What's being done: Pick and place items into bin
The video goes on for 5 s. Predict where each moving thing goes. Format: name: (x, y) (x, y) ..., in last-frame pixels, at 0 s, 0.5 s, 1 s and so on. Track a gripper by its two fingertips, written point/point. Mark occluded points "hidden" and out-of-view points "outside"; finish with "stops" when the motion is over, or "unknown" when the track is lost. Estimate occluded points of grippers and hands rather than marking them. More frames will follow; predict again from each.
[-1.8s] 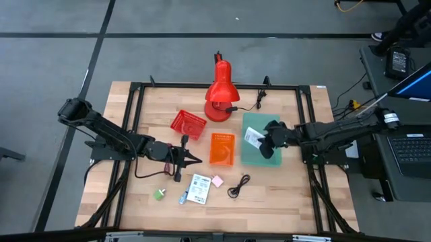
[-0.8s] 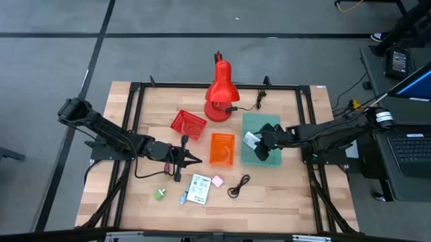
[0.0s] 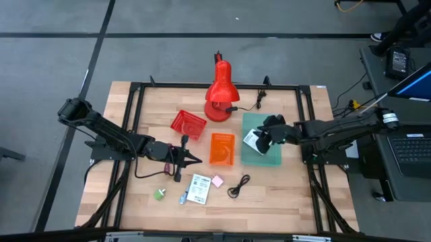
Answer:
robot's left gripper: (202, 161)/(202, 162) (202, 161)/(202, 162) (202, 161)/(202, 162) (202, 161)/(202, 162) (202, 161)/(202, 162) (202, 161)/(202, 162) (202, 161)/(202, 162) (203, 159)/(203, 159) (195, 155)/(195, 155) (192, 152)/(192, 153) (179, 145)/(181, 150)
robot's right gripper: (254, 132)/(257, 129) (250, 138)/(252, 134) (248, 141)/(250, 136) (248, 141)/(250, 136) (248, 144)/(250, 139) (240, 159)/(241, 153) (232, 164)/(233, 158) (242, 154)/(243, 149) (250, 149)/(250, 148) (250, 148)/(250, 148) (249, 143)/(249, 141)

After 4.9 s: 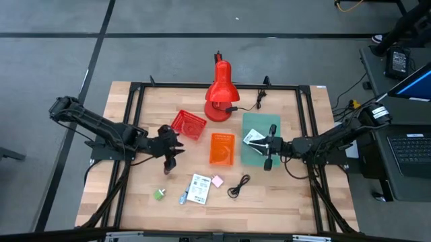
purple coiled cable: (167, 164) (167, 164) (167, 164) (168, 164) (169, 165) (169, 165) hidden hidden (189, 124) stops
robot's left gripper: (183, 146)/(185, 150) (172, 146)/(175, 151) (166, 153)/(170, 157) (164, 155)/(169, 158) (166, 158)/(170, 161) (171, 160)/(171, 161) (177, 146)/(178, 146) (187, 131)/(187, 131) (185, 122)/(185, 123) stops

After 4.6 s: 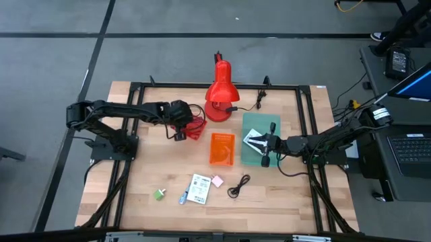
robot's left gripper: (188, 122)/(188, 123) (188, 120)/(188, 124) (190, 125)/(190, 126) (192, 143)/(192, 143) (190, 160)/(190, 160) (187, 173)/(187, 173) (176, 186)/(176, 186) (164, 193)/(164, 194) (159, 194)/(162, 199) (157, 191)/(161, 199) (156, 190)/(161, 198)
robot's right gripper: (248, 141)/(249, 139) (248, 141)/(249, 139) (248, 141)/(249, 139) (248, 141)/(249, 139) (248, 143)/(249, 140) (248, 152)/(248, 149) stops

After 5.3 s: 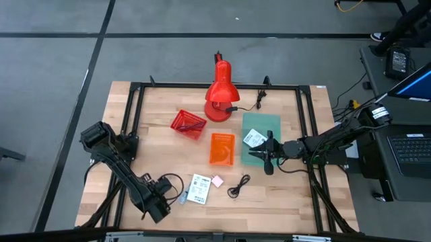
green charger plug: hidden hidden hidden hidden (204, 165) (214, 155) (222, 148) (224, 148) stops
robot's left gripper: (156, 191)/(161, 198) (158, 192)/(161, 198) (168, 186)/(170, 193) (183, 172)/(184, 180) (205, 161)/(205, 168) (218, 154)/(218, 161) (221, 143)/(221, 150) (223, 147)/(222, 153) (223, 144)/(223, 153) (207, 149)/(207, 156) (194, 162)/(194, 170)

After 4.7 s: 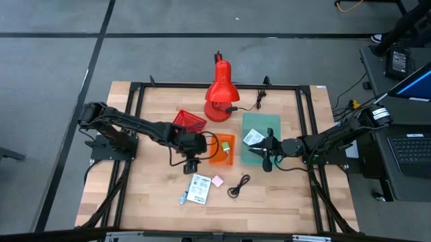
robot's left gripper: (200, 155)/(200, 162) (194, 166)/(194, 173) (190, 168)/(191, 173) (193, 170)/(195, 175) (196, 174)/(197, 179) stops

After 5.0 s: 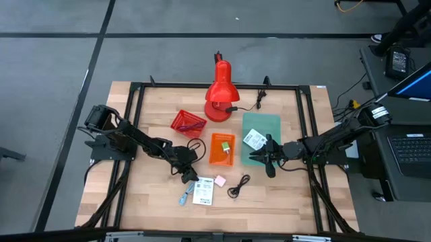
robot's left gripper: (197, 176)/(199, 180) (199, 179)/(200, 184) (198, 180)/(198, 185) (199, 178)/(198, 183) (199, 178)/(198, 180) (193, 191)/(193, 191) (190, 201)/(190, 201) (188, 196)/(188, 196) (189, 193)/(189, 195) (190, 191)/(190, 196) (191, 192)/(192, 198)
robot's right gripper: (250, 157)/(250, 155) (250, 157)/(250, 155) (250, 157)/(250, 155) (249, 157)/(249, 154) (242, 156)/(242, 156) (226, 169)/(226, 169) (214, 188)/(214, 188) (213, 194)/(213, 194) stops

